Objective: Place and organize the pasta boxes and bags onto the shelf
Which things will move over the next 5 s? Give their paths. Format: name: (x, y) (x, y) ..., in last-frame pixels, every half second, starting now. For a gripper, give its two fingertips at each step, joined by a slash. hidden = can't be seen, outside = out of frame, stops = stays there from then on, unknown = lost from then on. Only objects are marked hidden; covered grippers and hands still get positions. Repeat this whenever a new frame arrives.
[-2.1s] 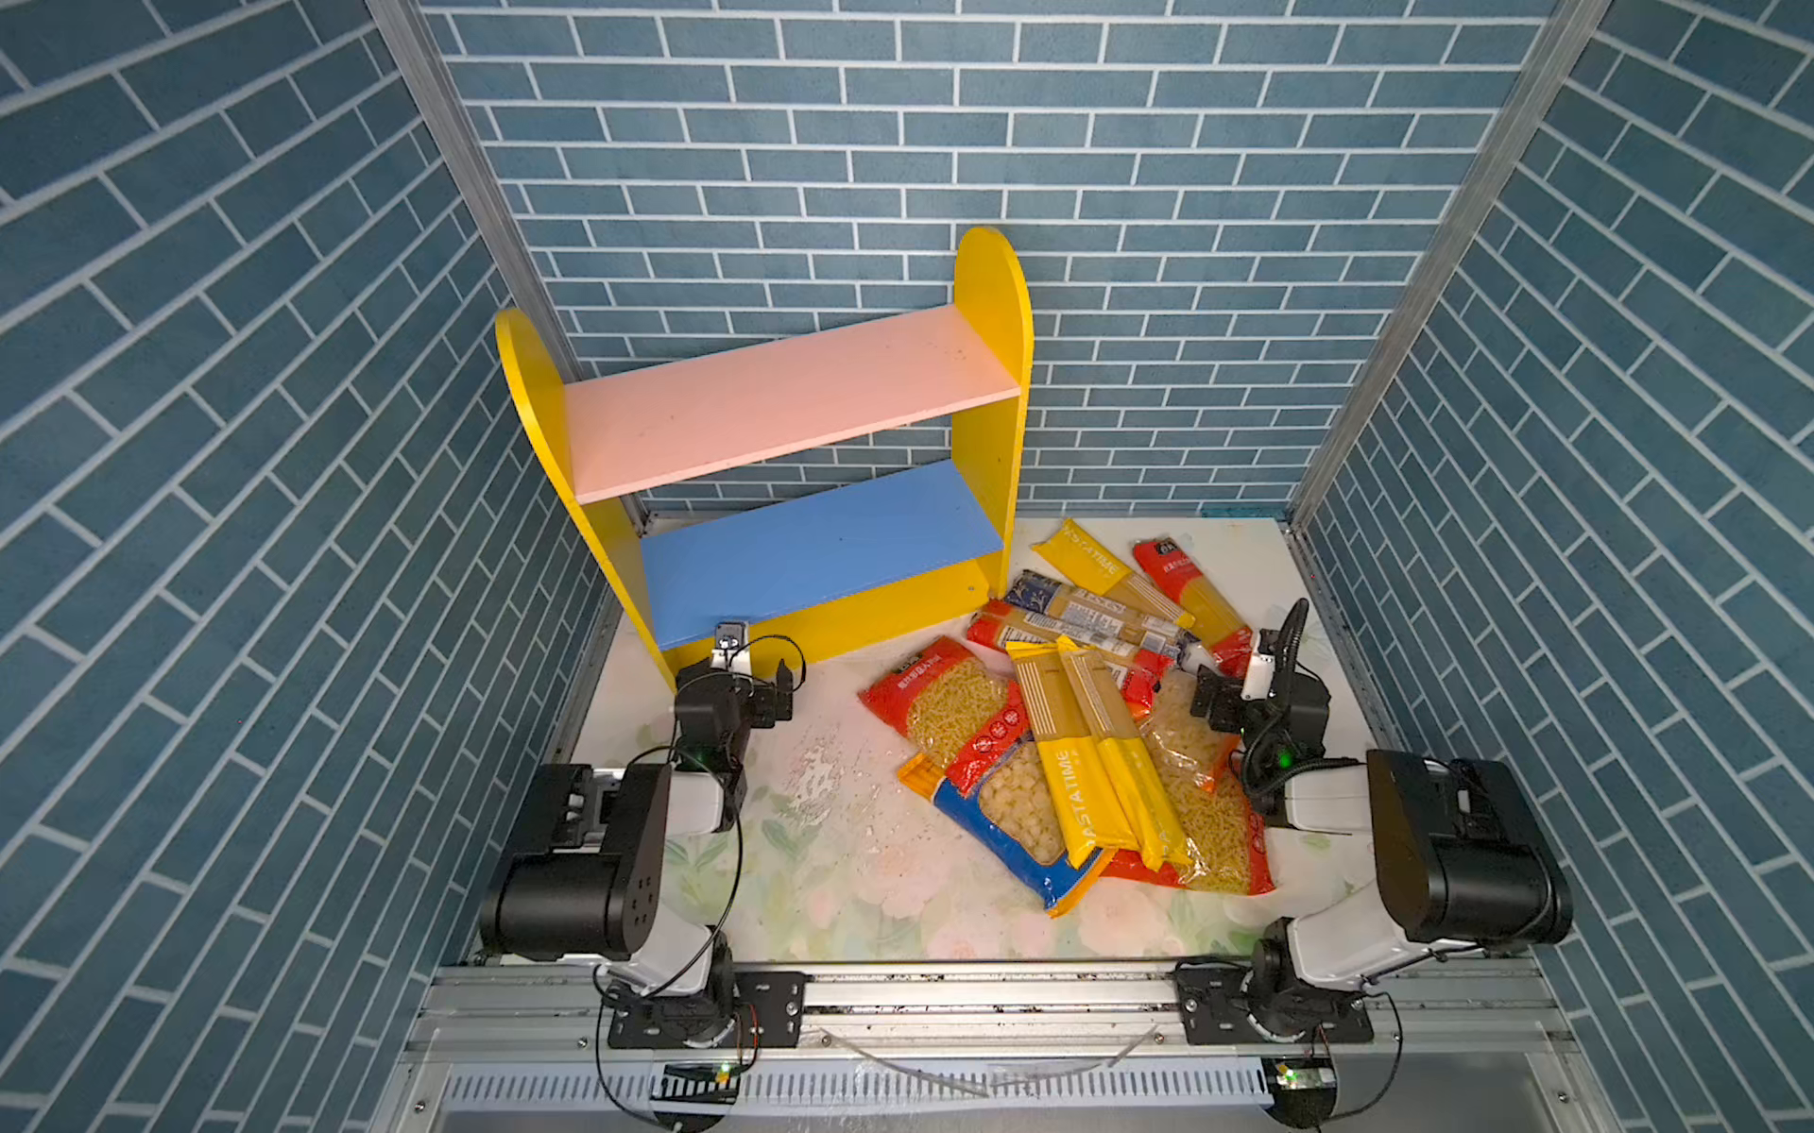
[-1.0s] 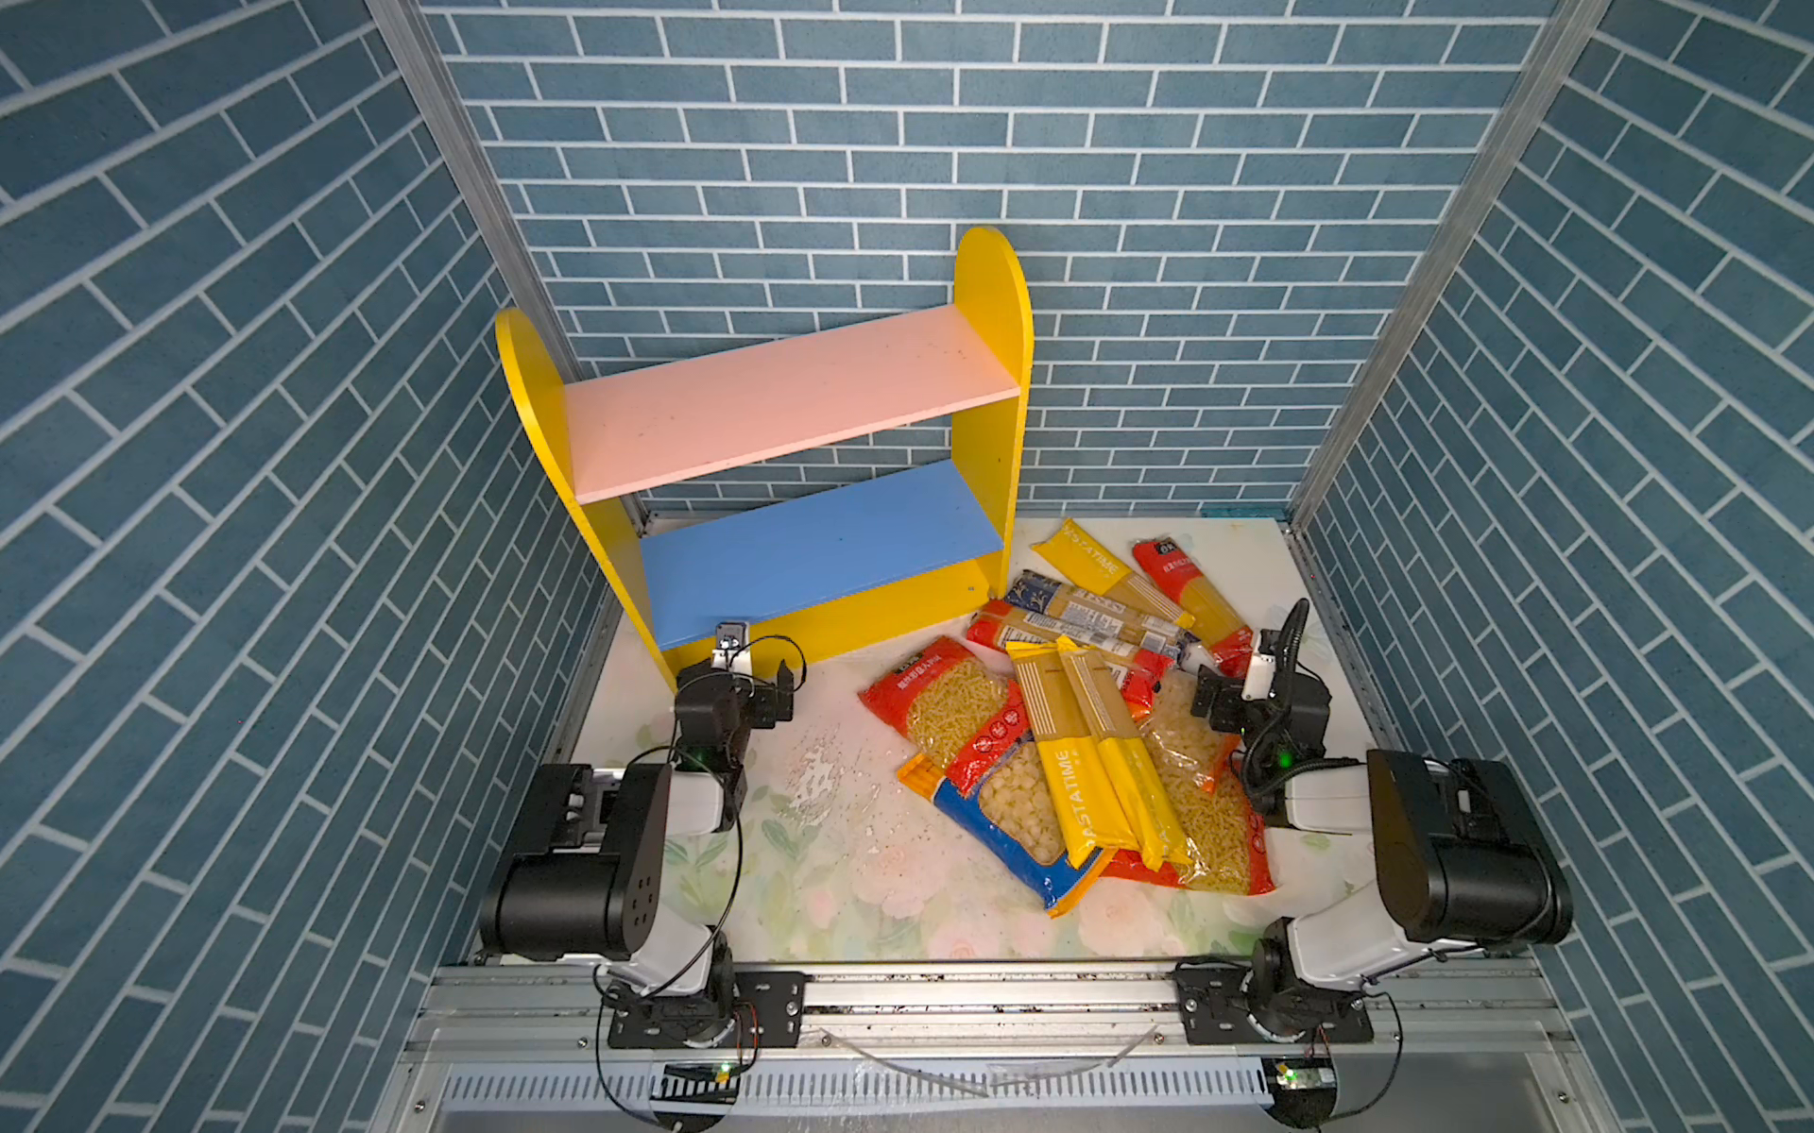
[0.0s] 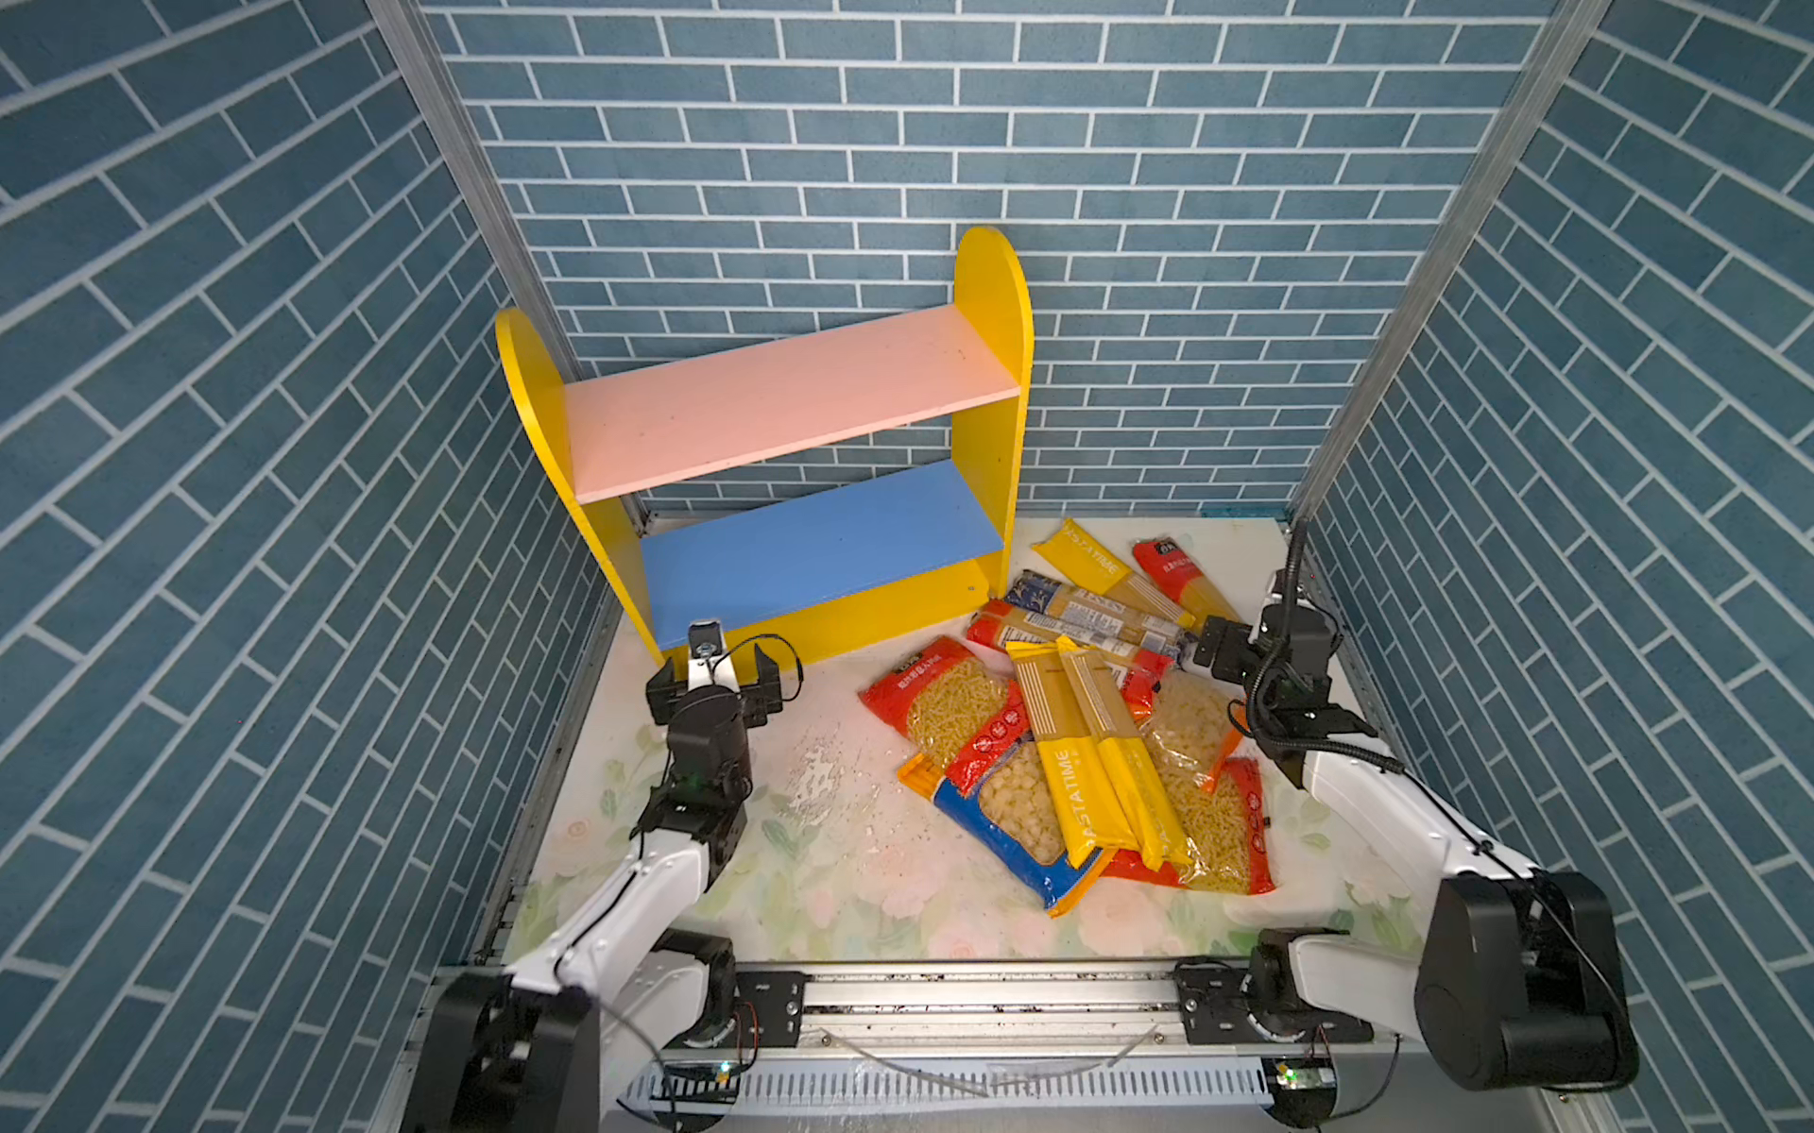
yellow spaghetti bag: (1123, 753) (1123, 753) (1123, 753) (1108, 760) (1087, 770) (1087, 769) (1083, 766) (1074, 759) (1031, 729) (987, 698) (950, 680)
yellow spaghetti bag: (1071, 753) (1071, 753) (1071, 753) (1059, 757) (1041, 763) stops
robot's left gripper: (675, 661)/(754, 649) (687, 687)/(744, 664) (910, 725)/(960, 731) (950, 723)/(999, 730) (979, 725)/(1021, 730) (1047, 751)/(1062, 753) (1043, 755)/(1055, 756) (1029, 750)/(1039, 750) (975, 702)/(997, 696) (924, 679)/(957, 661) (914, 649)/(940, 638)
robot's right gripper: (1216, 622)/(1289, 640) (1167, 686)/(1208, 709) (1129, 727)/(1164, 747) (1080, 751)/(1117, 762) (1065, 742)/(1103, 760) (1084, 770)/(1113, 790) (1072, 755)/(1087, 769) (1071, 761)/(1076, 768) (1074, 750)/(1077, 755) (1014, 699)/(1018, 702) (952, 692)/(957, 693)

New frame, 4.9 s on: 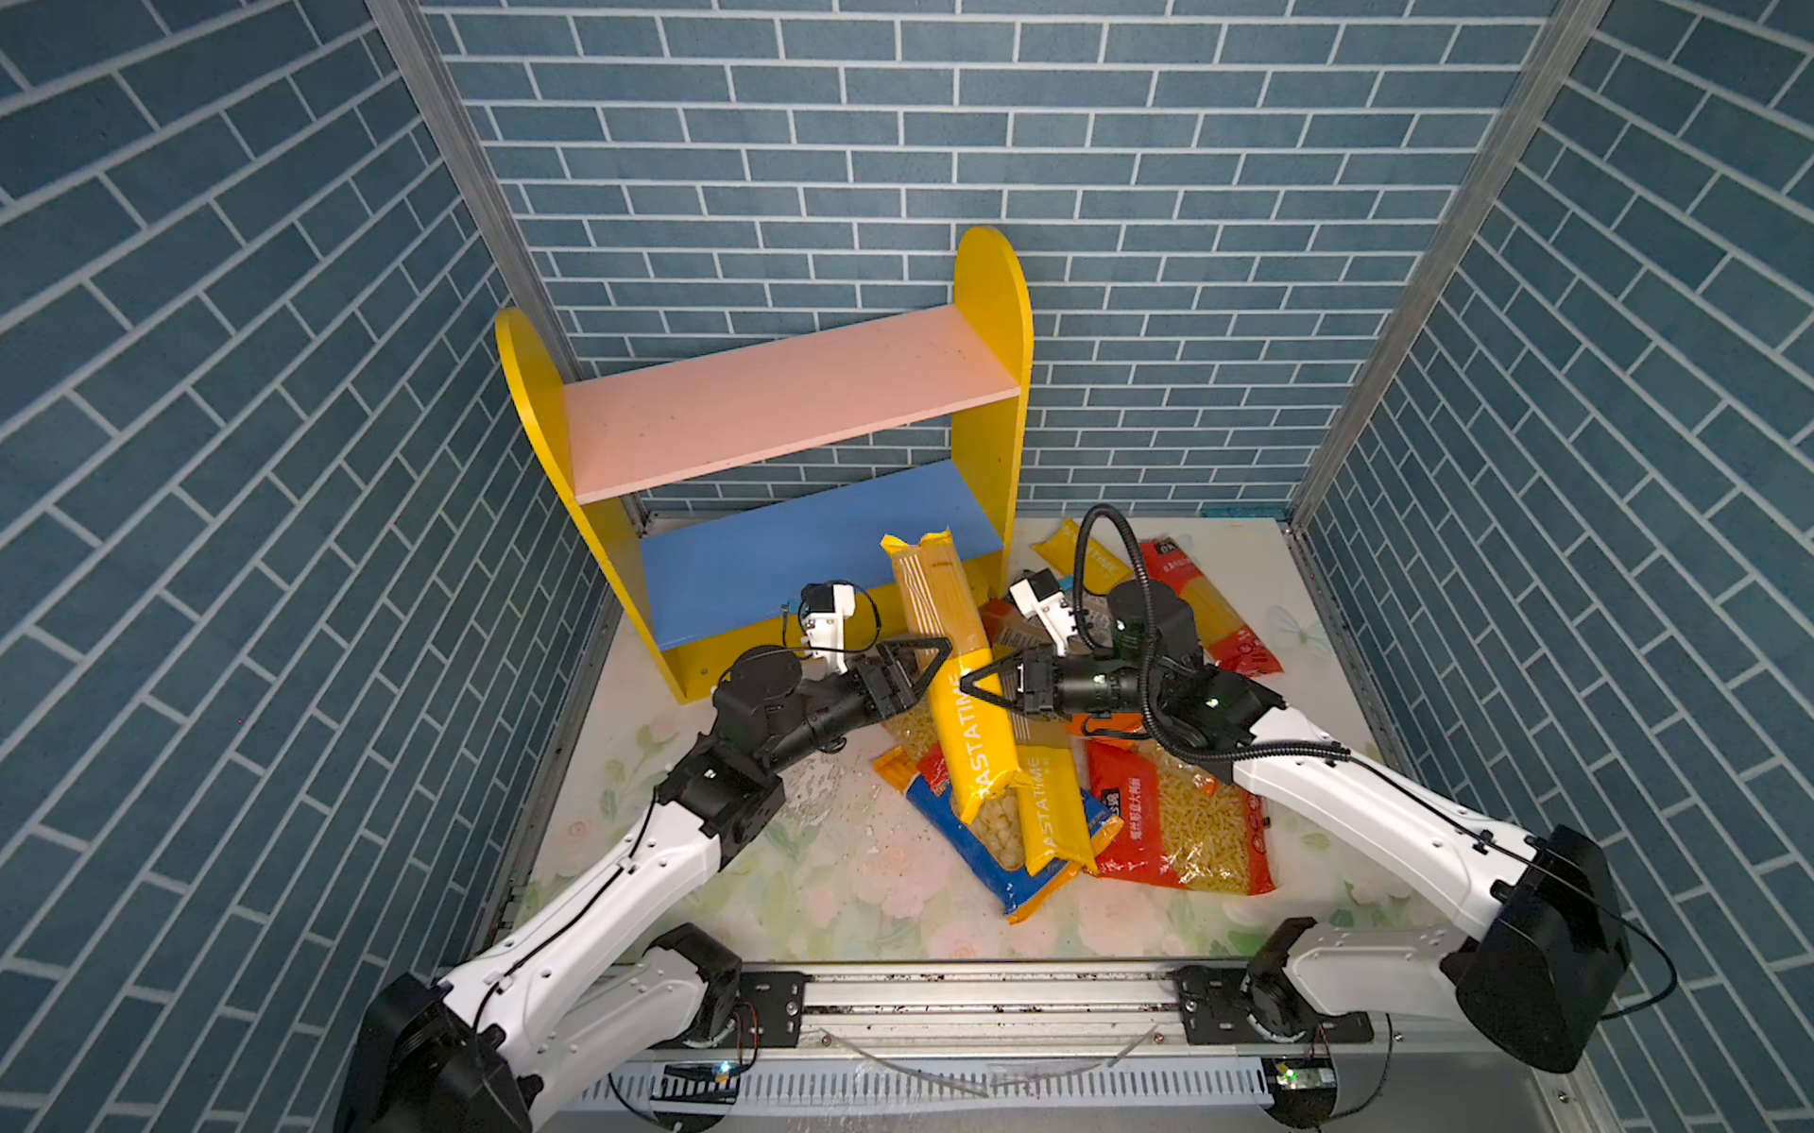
yellow spaghetti bag: (952, 674) (939, 694) (915, 671) (883, 615) (850, 572) (789, 541) (738, 470) (740, 431) (714, 421) (712, 426) (698, 431)
robot's left gripper: (919, 656)/(947, 644) (919, 638)/(934, 630) (913, 617)/(921, 611) (873, 540)/(875, 535) (836, 509)/(837, 502) (773, 484)/(773, 469) (743, 491)/(741, 460) (737, 527)/(743, 493) (703, 529)/(718, 479) (730, 506)/(739, 466) (736, 506)/(739, 496)
robot's right gripper: (961, 684)/(965, 686) (937, 711)/(941, 711) (924, 694)/(937, 695) (941, 661)/(946, 672) (922, 641)/(920, 653) (874, 604)/(874, 608) (817, 532)/(817, 537) (775, 469)/(778, 477) (734, 468)/(746, 487) (769, 483)/(790, 515) (852, 526)/(869, 554)

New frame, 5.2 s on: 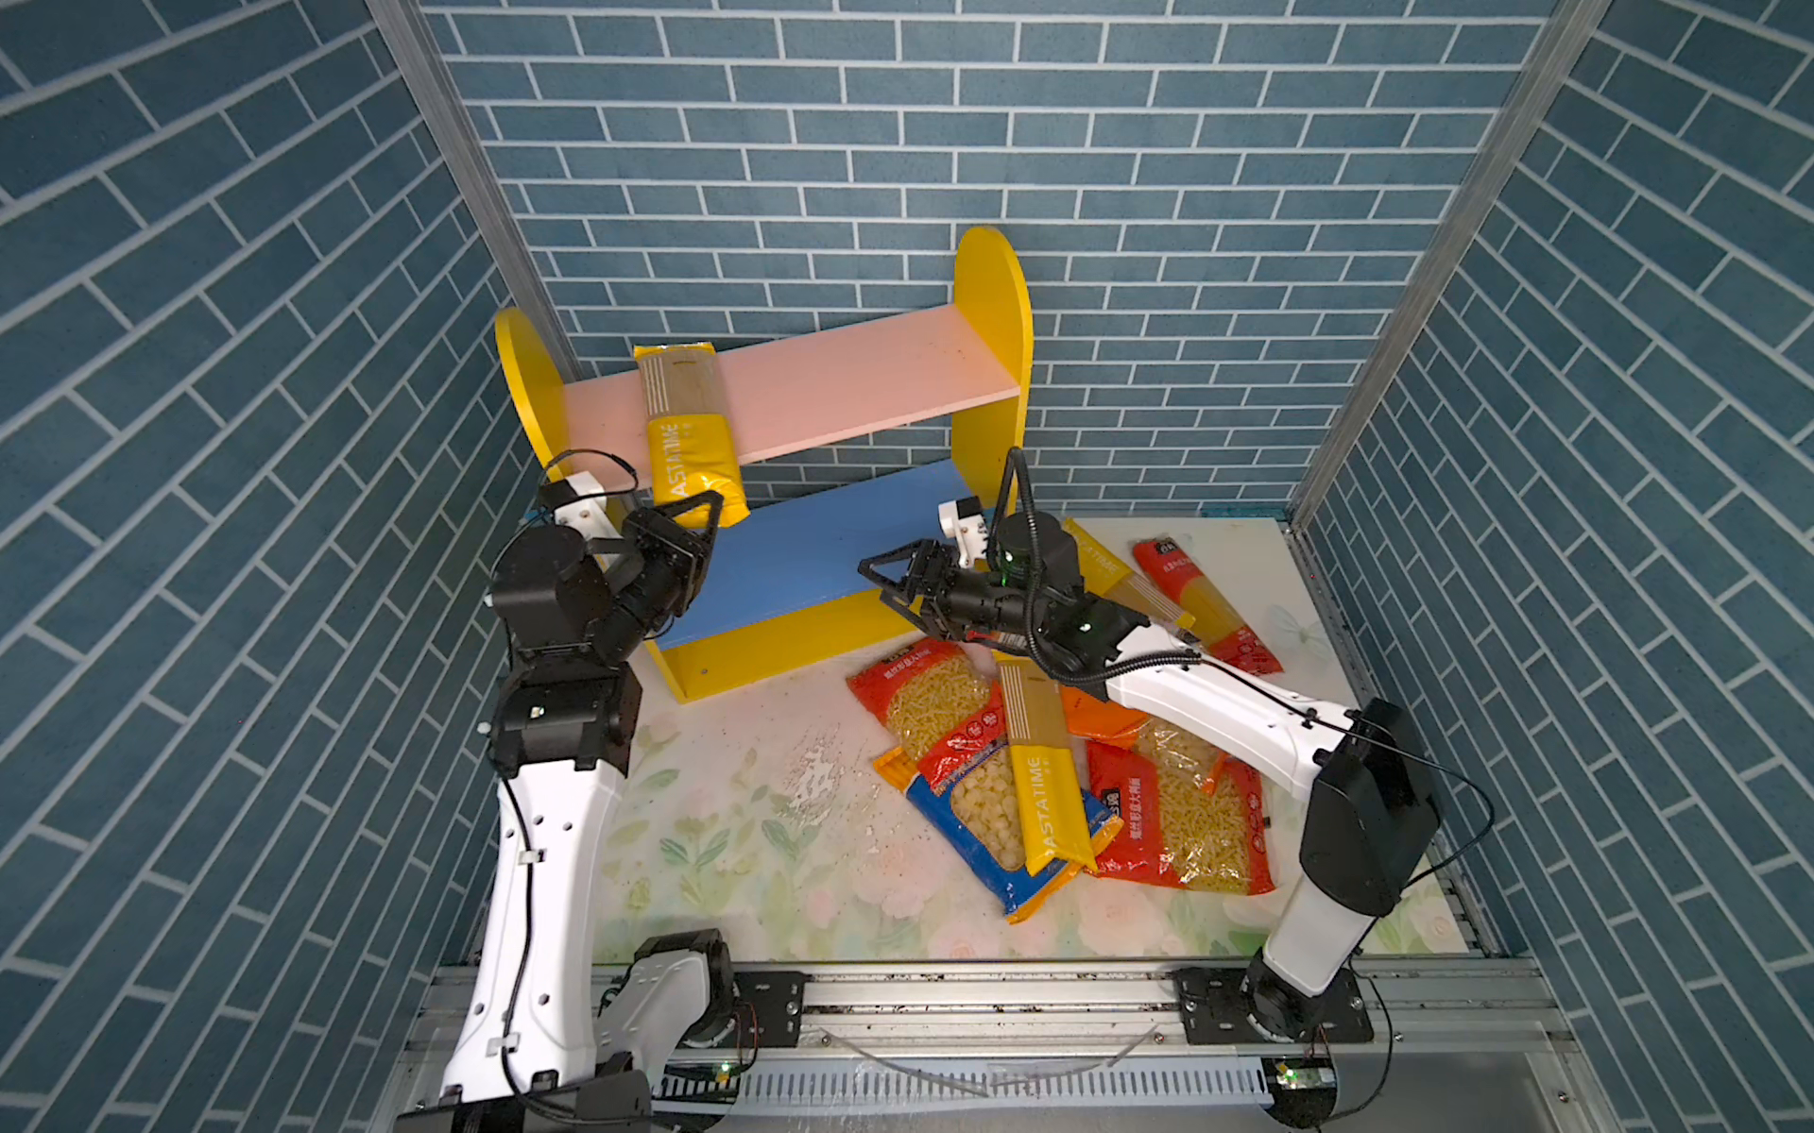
yellow spaghetti bag: (689, 433) (619, 436) (607, 445) stops
robot's left gripper: (712, 505)/(714, 495) (647, 502)/(649, 492) (626, 508)/(626, 499) (628, 522)/(629, 506) (654, 564)/(664, 521) (734, 593)/(764, 573) (892, 695)/(940, 708) (950, 756)/(1003, 775) (938, 768)/(991, 781) (935, 785)/(981, 791) (932, 785)/(976, 789)
robot's right gripper: (862, 566)/(881, 592) (879, 578)/(898, 602) (889, 611)/(910, 634) (893, 628)/(913, 650) (915, 624)/(935, 647) (987, 646)/(1011, 668) (1059, 705)/(1088, 726) (1045, 750)/(1080, 770) (1013, 741)/(1036, 757) (1007, 745)/(1027, 760) (1002, 742)/(1007, 748)

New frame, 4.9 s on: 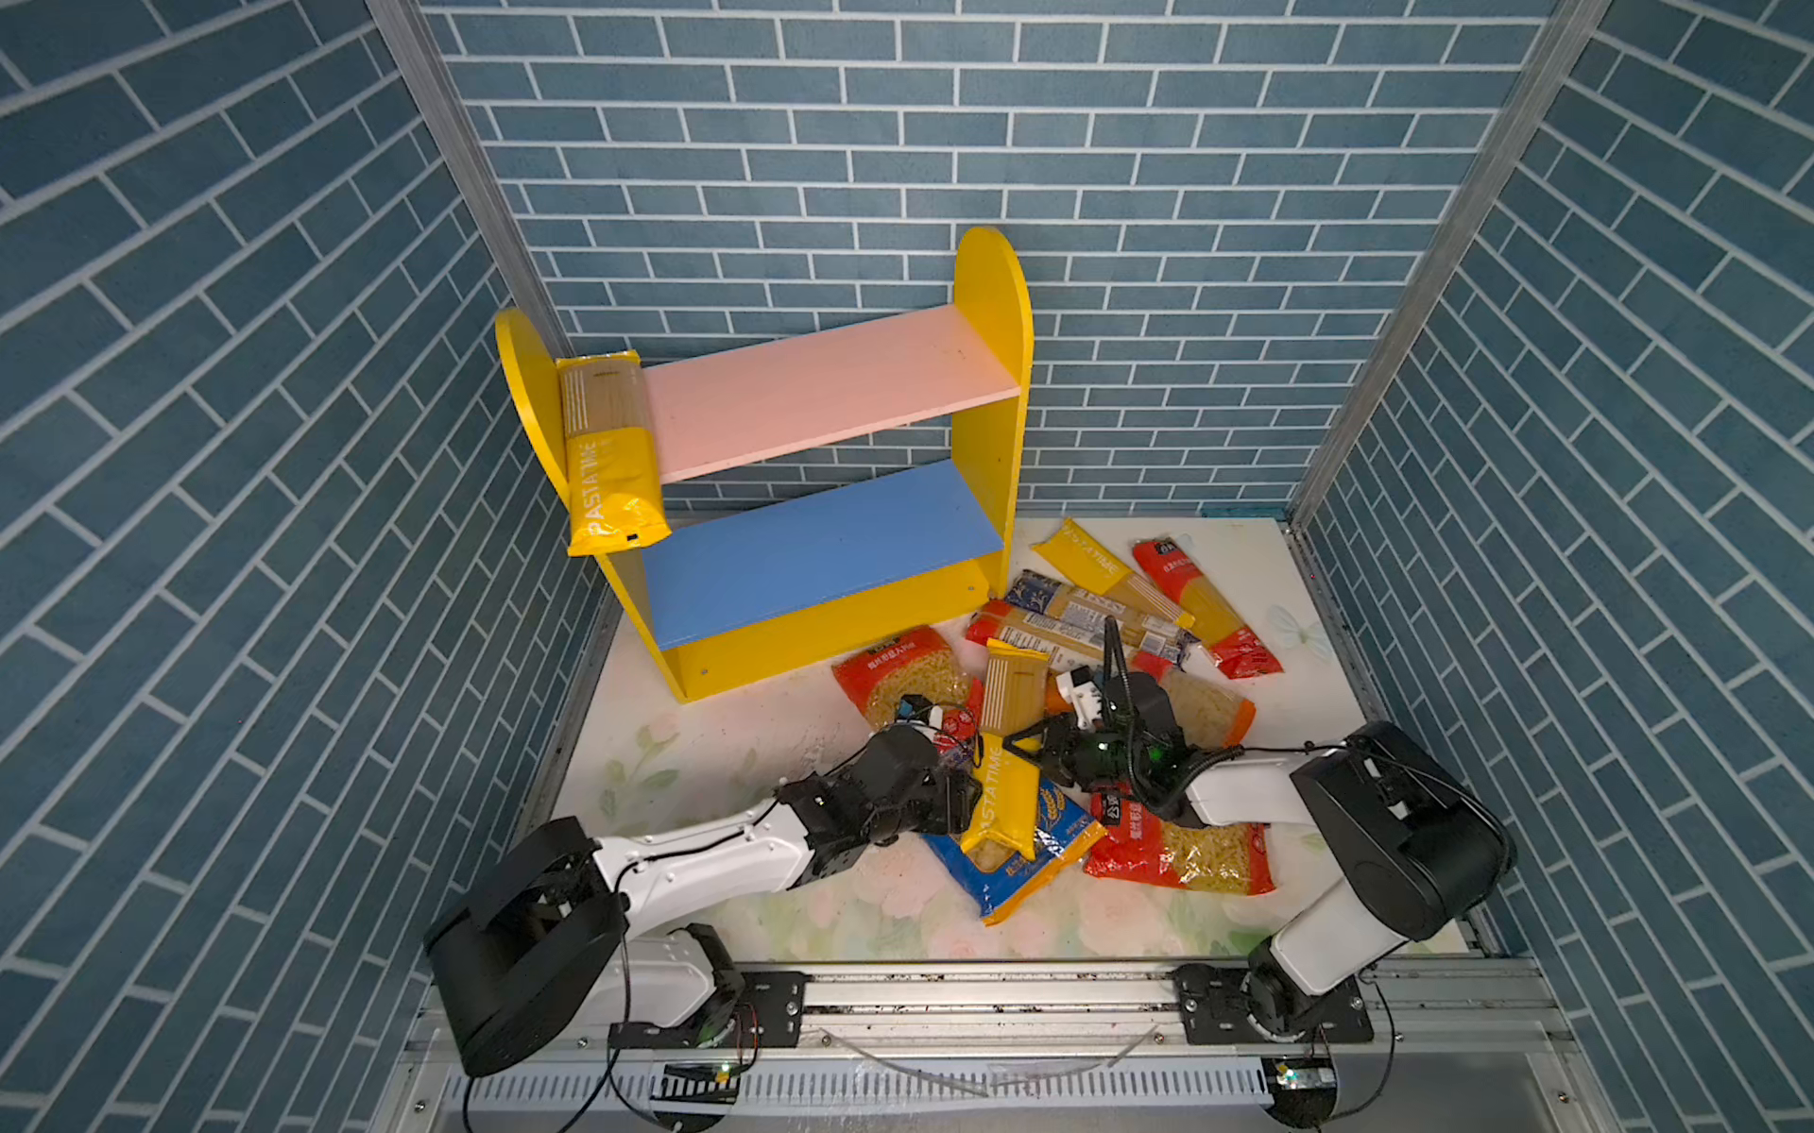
yellow spaghetti bag: (1009, 753) (1013, 751) (1008, 738) (991, 717) (976, 695) (967, 672) (948, 610) (921, 565) (888, 543) (859, 514) (839, 468)
robot's left gripper: (937, 785)/(980, 789) (917, 748)/(967, 751) (921, 706)/(971, 703) (932, 649)/(962, 640) (959, 623)/(978, 617) (961, 598)/(970, 595) (955, 539)/(963, 535) (910, 484)/(918, 478) (864, 471)/(872, 463) (841, 445)/(847, 436) (807, 447)/(830, 415)
robot's right gripper: (1004, 744)/(1012, 752) (1010, 744)/(1015, 748) (1006, 701)/(1010, 704) (980, 699)/(984, 700) (969, 691)/(971, 692) (966, 673)/(966, 673) (986, 672)/(986, 671) (978, 655)/(976, 656) (960, 600)/(954, 605) (931, 593)/(929, 596) (899, 532)/(898, 535)

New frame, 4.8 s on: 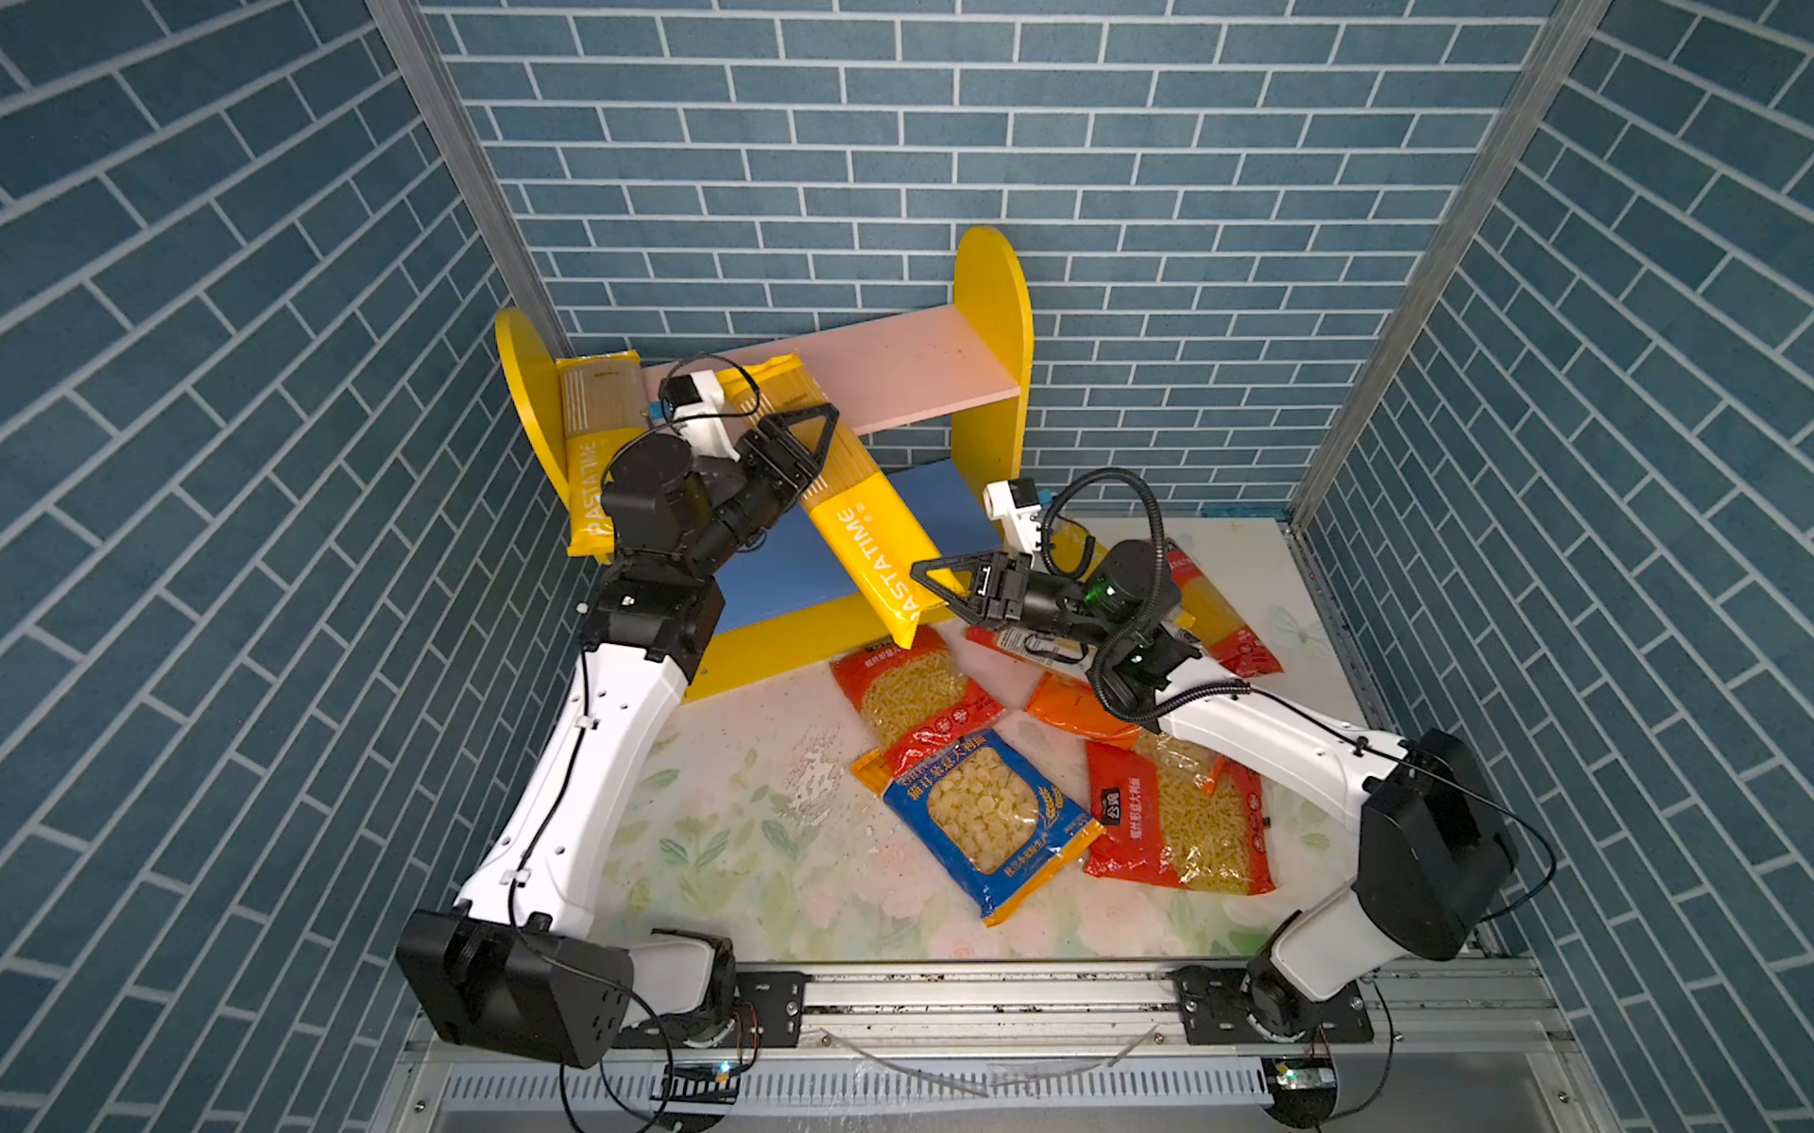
yellow spaghetti bag: (845, 496) (830, 426) (766, 416) (719, 421) (702, 418) (697, 421) stops
robot's left gripper: (816, 435)/(833, 409) (823, 507)/(855, 484) (815, 679)/(865, 671) (781, 734)/(832, 721) (780, 750)/(830, 735) (789, 751)/(837, 736) (795, 747)/(843, 732) (797, 749)/(845, 734) (803, 751)/(851, 737) (817, 743)/(866, 735) (846, 736)/(897, 737)
robot's right gripper: (915, 566)/(914, 569) (880, 474)/(881, 480) (810, 452)/(813, 460) (739, 466)/(743, 473) (717, 464)/(722, 471) (711, 459)/(722, 474) (706, 481)/(712, 488) (697, 482)/(708, 493) (687, 482)/(707, 499) (713, 503)/(735, 520) (832, 560)/(844, 569)

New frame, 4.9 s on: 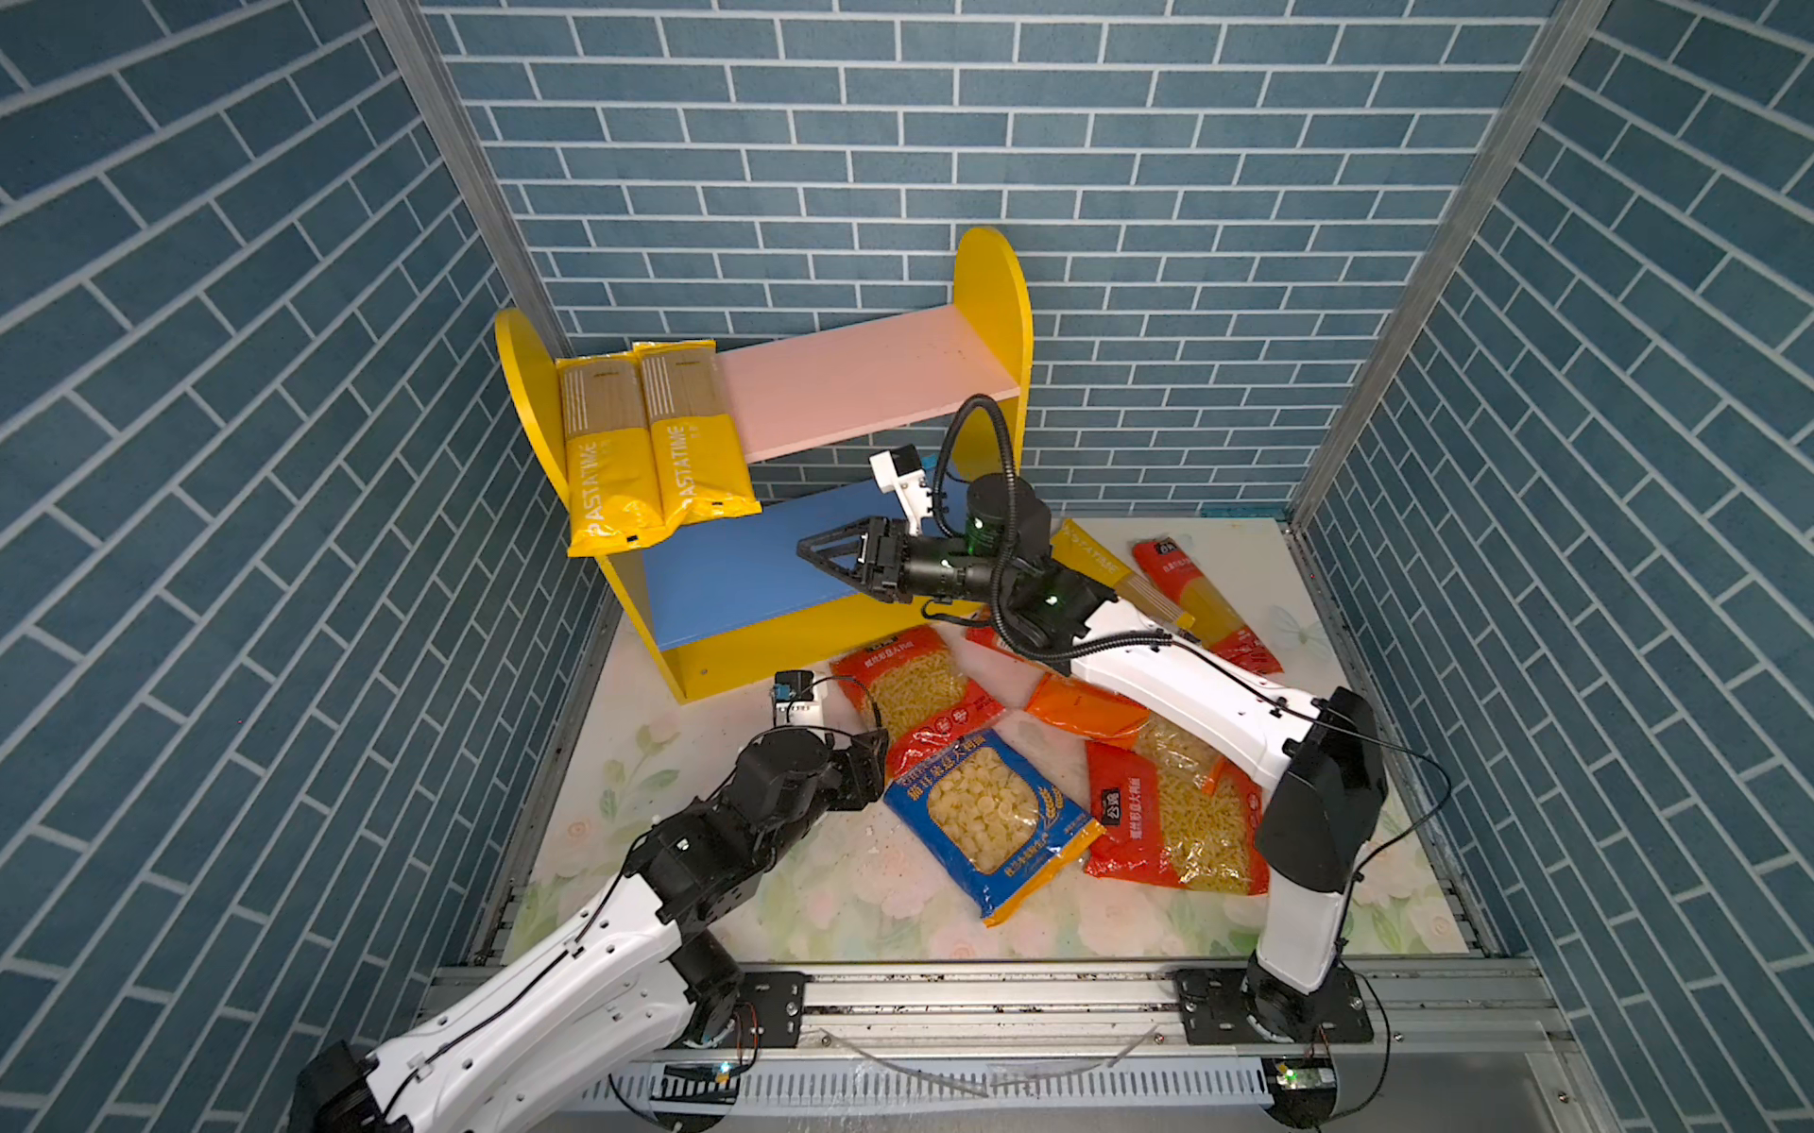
robot's left gripper: (837, 738)/(888, 736) (895, 742)/(947, 754) (943, 747)/(996, 764) stops
robot's right gripper: (801, 547)/(814, 557) (1006, 606)/(1022, 615) (1151, 637)/(1180, 662) (1173, 632)/(1200, 660) (1168, 589)/(1194, 612) (1144, 629)/(1168, 648) (1150, 617)/(1182, 639) (1154, 581)/(1189, 598) (1150, 603)/(1184, 620) (1157, 629)/(1174, 636) (1164, 604)/(1164, 604)

